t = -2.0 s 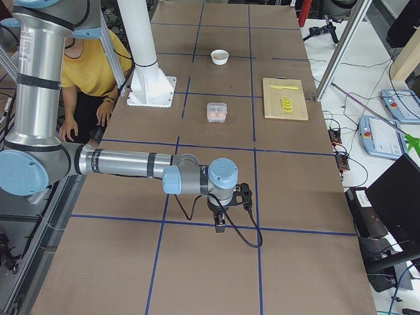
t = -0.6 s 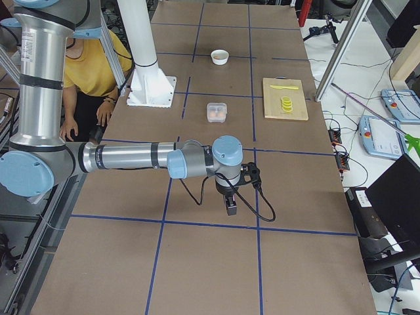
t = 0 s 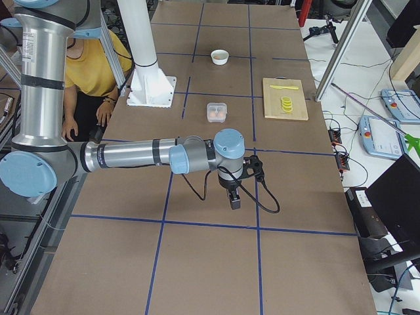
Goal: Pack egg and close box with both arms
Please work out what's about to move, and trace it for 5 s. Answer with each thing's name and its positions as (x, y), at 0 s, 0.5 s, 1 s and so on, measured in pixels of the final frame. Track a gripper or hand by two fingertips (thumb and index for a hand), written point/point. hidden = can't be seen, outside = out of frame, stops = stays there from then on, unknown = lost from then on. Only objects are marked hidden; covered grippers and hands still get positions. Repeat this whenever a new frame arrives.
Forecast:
hand on the right: (97, 119)/(100, 125) (86, 102)/(86, 106) (75, 86)/(71, 86) (71, 76)/(66, 76) (70, 69)/(65, 69) (70, 90)/(65, 94) (70, 117)/(67, 127) (73, 118)/(71, 127) (76, 118)/(74, 127) stops
robot's left gripper: outside outside outside outside/(245, 1) (251, 14)/(244, 18) (242, 28)/(238, 34) (231, 43)/(226, 48) (225, 50)/(220, 53) (222, 53)/(218, 56) (221, 55)/(216, 59) (220, 57)/(216, 60)

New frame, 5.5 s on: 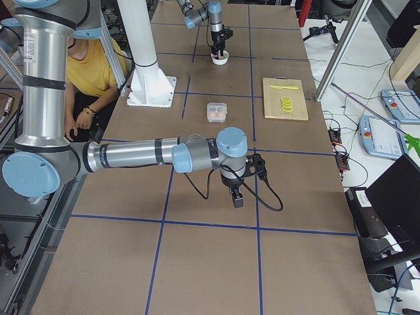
brown egg: (219, 57) (219, 57) (219, 57) (219, 56) (219, 56) (220, 55) (224, 54) (226, 58) (228, 65) (222, 82) (220, 91)
robot's left gripper: (220, 57)/(216, 61) (220, 57)/(215, 61) (219, 58)/(214, 62) (218, 58)/(214, 61) (217, 58)/(214, 61) (219, 57)/(215, 60) (225, 57)/(221, 59) (230, 60)/(224, 61) (229, 70)/(223, 72) (225, 86)/(218, 88) (223, 97)/(215, 99)

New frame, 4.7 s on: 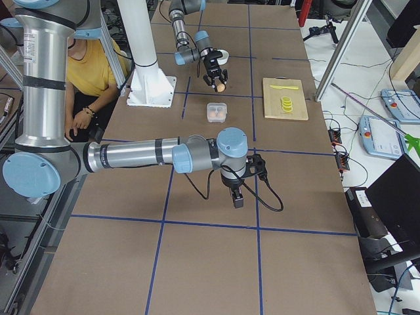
brown egg: (220, 87) (220, 93) (219, 98) (217, 101) (215, 103) (215, 105) stops
robot's left gripper: (224, 91)/(216, 93) (223, 100)/(215, 102) (220, 104)/(213, 106) (219, 105)/(211, 107) (218, 105)/(211, 108) (218, 105)/(209, 108) (219, 104)/(209, 107) (224, 96)/(213, 98) (232, 76)/(219, 79) (251, 43)/(242, 49) (257, 18)/(252, 26)

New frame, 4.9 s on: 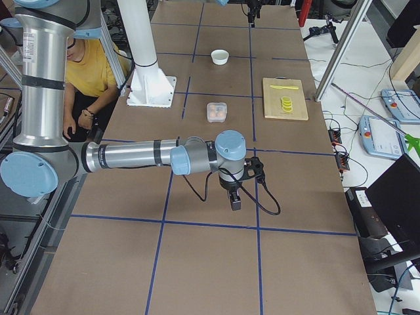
hand on the left: (75, 133)/(70, 138) (74, 134)/(69, 140) (73, 135)/(68, 141) (70, 132)/(66, 137) (66, 126)/(64, 132) (68, 117)/(68, 124) (77, 105)/(79, 113) stops
robot's left gripper: (257, 20)/(252, 28) (251, 1)/(249, 10) outside outside stops
robot's right gripper: (228, 185)/(234, 206) (228, 184)/(234, 205) (227, 179)/(233, 200) (225, 147)/(228, 167) (220, 127)/(220, 143) (216, 117)/(215, 127) (215, 108)/(215, 108) (221, 120)/(221, 121) (227, 130)/(227, 140) (231, 159)/(235, 175) (220, 196)/(225, 216)

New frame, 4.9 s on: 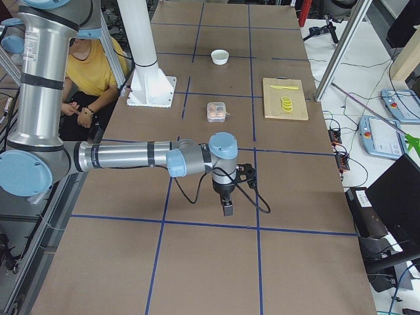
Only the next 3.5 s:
robot's right gripper: (222, 193)/(227, 213) (212, 203)/(215, 224) (214, 197)/(215, 219) stops

